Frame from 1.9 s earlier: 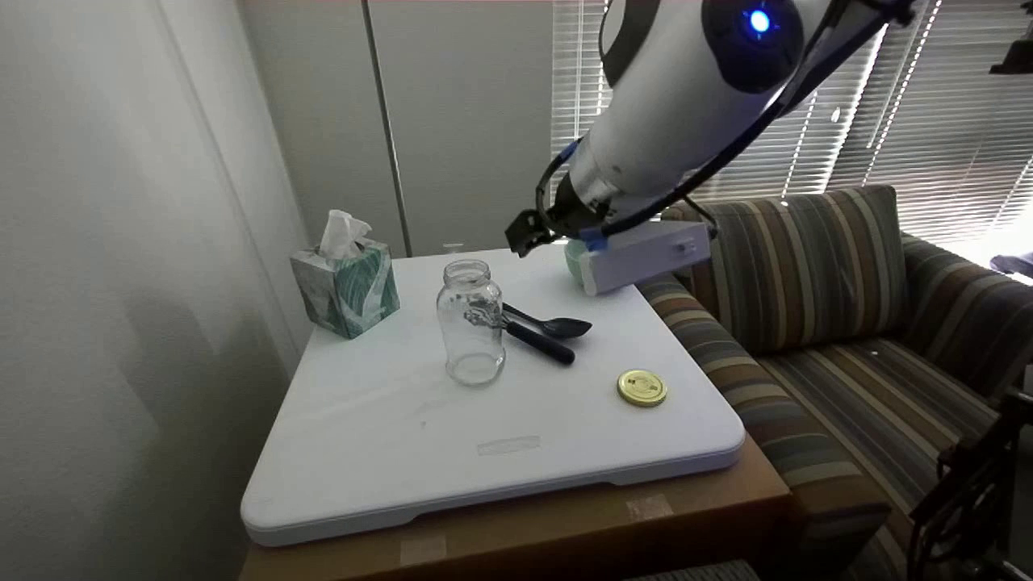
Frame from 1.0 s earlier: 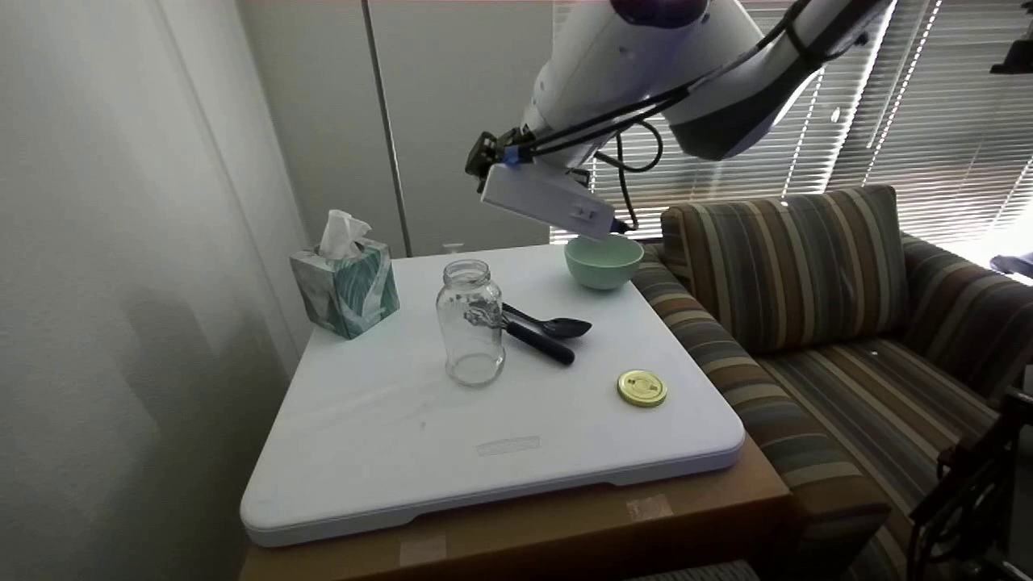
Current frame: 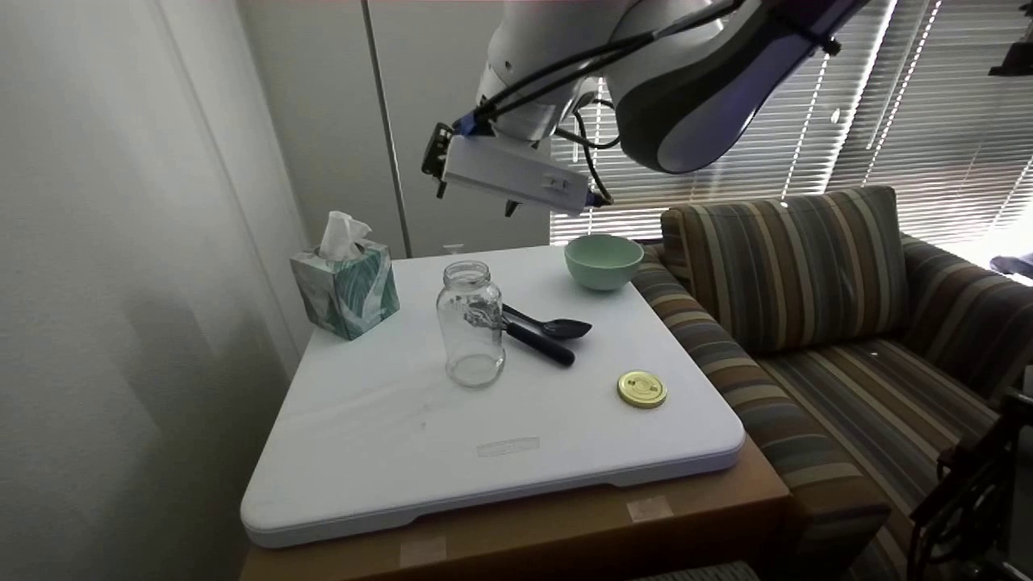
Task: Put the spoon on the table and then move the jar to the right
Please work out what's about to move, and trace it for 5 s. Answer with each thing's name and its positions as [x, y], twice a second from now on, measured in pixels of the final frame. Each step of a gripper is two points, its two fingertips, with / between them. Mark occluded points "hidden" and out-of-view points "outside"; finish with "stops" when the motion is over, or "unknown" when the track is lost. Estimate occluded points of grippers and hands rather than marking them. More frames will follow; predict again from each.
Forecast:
clear glass jar: [471, 324] [471, 324] [471, 324] [471, 324] [471, 324] [471, 324] [471, 324] [472, 325] [474, 328] [459, 327] [488, 293]
gripper: [506, 208]/[444, 192] [504, 229]/[440, 212] [501, 234]/[435, 219] [517, 210]/[449, 203] [535, 235]/[471, 233] [534, 255]/[470, 254] [534, 270]/[469, 266] [541, 286]/[479, 279] [519, 298]/[490, 293] [506, 307]/[498, 306] [510, 298]/[501, 297]

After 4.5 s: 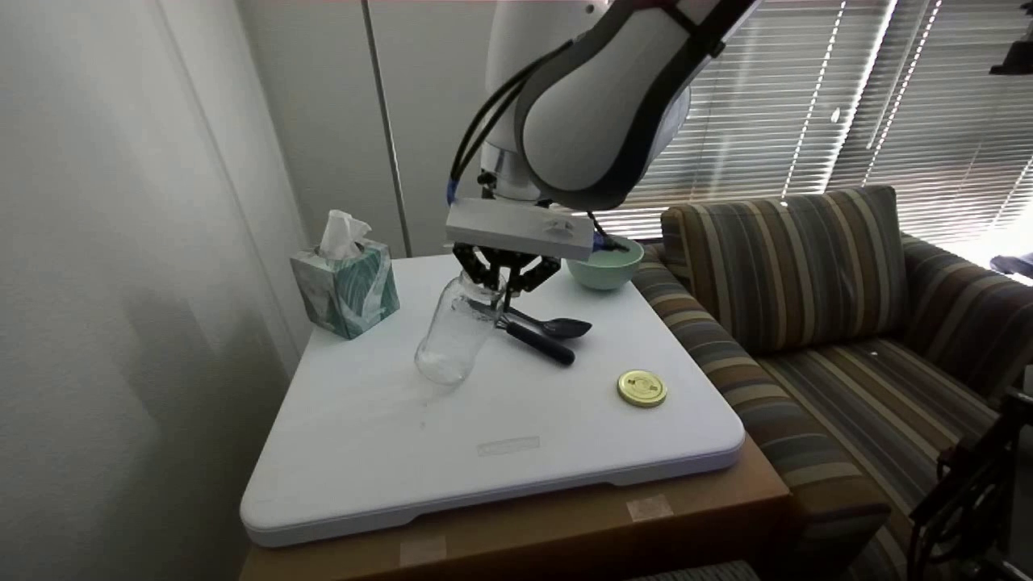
clear glass jar: [457, 329] [486, 296] [515, 262] [545, 231] [577, 231] [609, 231] [623, 233] [610, 238] [604, 249] [617, 273] [627, 294]
gripper: [507, 307]/[499, 306] [509, 300]/[501, 300] [528, 249]/[521, 249] [580, 204]/[572, 205] [630, 195]/[622, 196] [666, 204]/[658, 204] [653, 201]/[646, 201] [631, 202]/[623, 202] [645, 223]/[637, 223] [668, 263]/[660, 262] [672, 271]/[656, 269]

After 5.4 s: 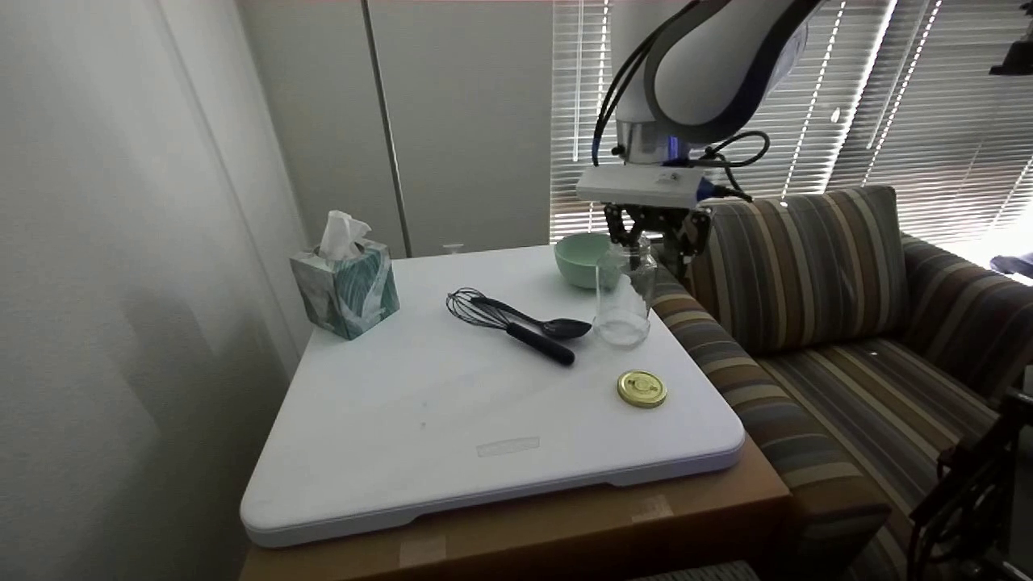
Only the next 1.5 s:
gripper: [682, 272]/[640, 266] [677, 251]/[618, 244] [664, 202]/[601, 198] [614, 172]/[545, 169]

